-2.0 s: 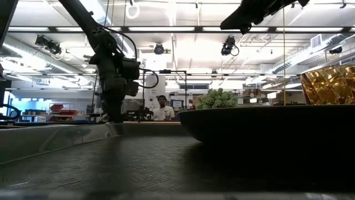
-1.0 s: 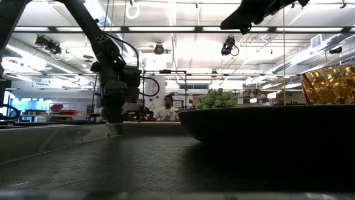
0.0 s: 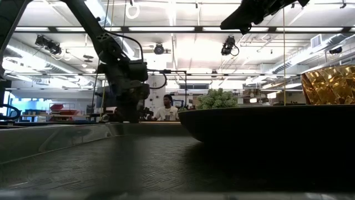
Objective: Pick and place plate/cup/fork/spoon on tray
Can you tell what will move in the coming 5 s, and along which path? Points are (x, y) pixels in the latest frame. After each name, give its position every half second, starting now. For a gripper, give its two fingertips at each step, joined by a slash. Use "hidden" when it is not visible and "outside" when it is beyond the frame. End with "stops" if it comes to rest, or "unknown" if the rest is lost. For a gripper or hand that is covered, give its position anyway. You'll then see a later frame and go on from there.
fork with orange handle: hidden (149, 119) (152, 106) (153, 101) (154, 97) (154, 94) (162, 124) (166, 143) (166, 147) stops
robot's left gripper: (137, 128)/(137, 127) (155, 119)/(155, 118) (163, 101)/(163, 100) (173, 93)/(173, 92) (181, 87)/(182, 86) (174, 91)/(175, 91) (170, 115)/(171, 114) (174, 132)/(178, 129) (171, 134)/(184, 125) (147, 119)/(157, 114) (125, 108)/(129, 105)

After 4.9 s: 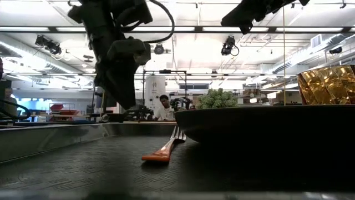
robot's left gripper: (128, 110)/(134, 107) (121, 111)/(123, 109) (110, 121)/(110, 119) (102, 129)/(101, 127) (100, 127)/(98, 124) (101, 127)/(99, 124) (103, 128)/(101, 125) (102, 133)/(101, 130) (106, 132)/(106, 132) (125, 126)/(125, 126) (141, 97)/(141, 97)

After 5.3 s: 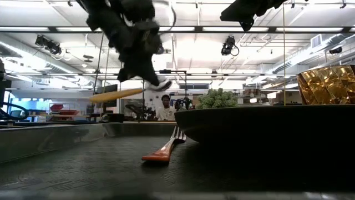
spoon with yellow handle: (130, 92) (142, 83) (150, 118) (135, 122) (124, 129) (118, 138) (106, 142) stops
robot's left gripper: (158, 85)/(158, 85) (165, 65)/(166, 65) (173, 89)/(173, 89) (170, 89)/(170, 89) (151, 101)/(151, 101) (137, 113)/(140, 110) (128, 117)/(137, 111) (118, 91)/(119, 88) (99, 97)/(95, 95) (91, 115)/(87, 113) (94, 128)/(91, 129)
robot's right gripper: (223, 16)/(222, 19) (223, 17)/(222, 20) (225, 13)/(223, 16) (226, 13)/(224, 16) (226, 13)/(224, 16) (225, 12)/(224, 15) stops

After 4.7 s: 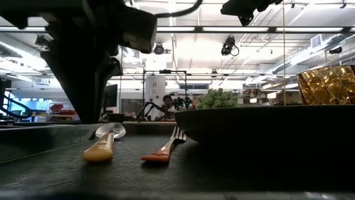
fork with orange handle: (166, 147) (166, 147) (173, 146) (177, 145) (178, 145) (178, 145) (178, 145) (178, 145) (178, 145) (179, 145) (182, 145)
spoon with yellow handle: (104, 143) (104, 143) (112, 142) (123, 142) (132, 142) (123, 139) (104, 134) (97, 136) (94, 140) (96, 143) (109, 144)
dark plate: (269, 129) (269, 129) (272, 129) (275, 129) stops
dark textured tray: (176, 159) (176, 158) (180, 157) (183, 156) stops
robot's left gripper: (92, 124)/(88, 124) (93, 145)/(91, 146) (107, 144)/(106, 146) (109, 140)/(108, 142) (109, 139)/(107, 141) (118, 125)/(116, 127) (128, 133)/(123, 138) (147, 132)/(145, 136) (116, 124)/(108, 125) (115, 142)/(105, 146) (121, 133)/(113, 134)

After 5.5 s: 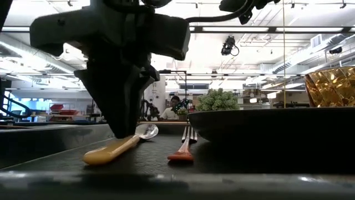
fork with orange handle: (185, 146) (194, 144) (195, 144) (199, 145) stops
spoon with yellow handle: (121, 146) (165, 146) (169, 146) (174, 146) stops
dark plate: (277, 129) (281, 129) (281, 129) (281, 129) (281, 129) (286, 129) (298, 129) stops
robot's left gripper: (129, 138)/(122, 141) (151, 141)/(146, 144) (159, 137)/(155, 142) (164, 122)/(160, 124) (193, 111)/(194, 114) (210, 123)/(211, 127) (231, 113)/(233, 116) (208, 102)/(209, 104) (175, 115)/(169, 117) (156, 81)/(155, 81) (152, 51)/(152, 51)
robot's right gripper: (222, 6)/(221, 9) (222, 6)/(221, 9) (222, 6)/(221, 9) (236, 16)/(234, 20) (237, 13)/(235, 16) (233, 11)/(231, 14) (233, 10)/(231, 13) (233, 10)/(231, 13) (233, 11)/(231, 14) (242, 33)/(241, 35) (255, 28)/(254, 30)

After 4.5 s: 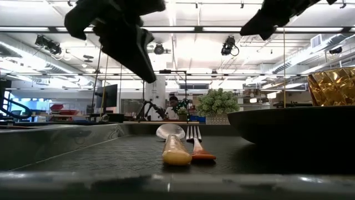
robot's left gripper: (156, 81)/(155, 81) (152, 51)/(152, 51) (125, 32)/(125, 32) (102, 29)/(102, 28) (94, 33)/(94, 33) (93, 29)/(93, 29) (93, 29)/(93, 28) (94, 46)/(94, 46) stops
robot's right gripper: (242, 33)/(241, 35) (255, 28)/(254, 30) (272, 19)/(270, 22) (287, 9)/(285, 12) (284, 7)/(282, 11) (280, 15)/(279, 18) (278, 27)/(278, 31) stops

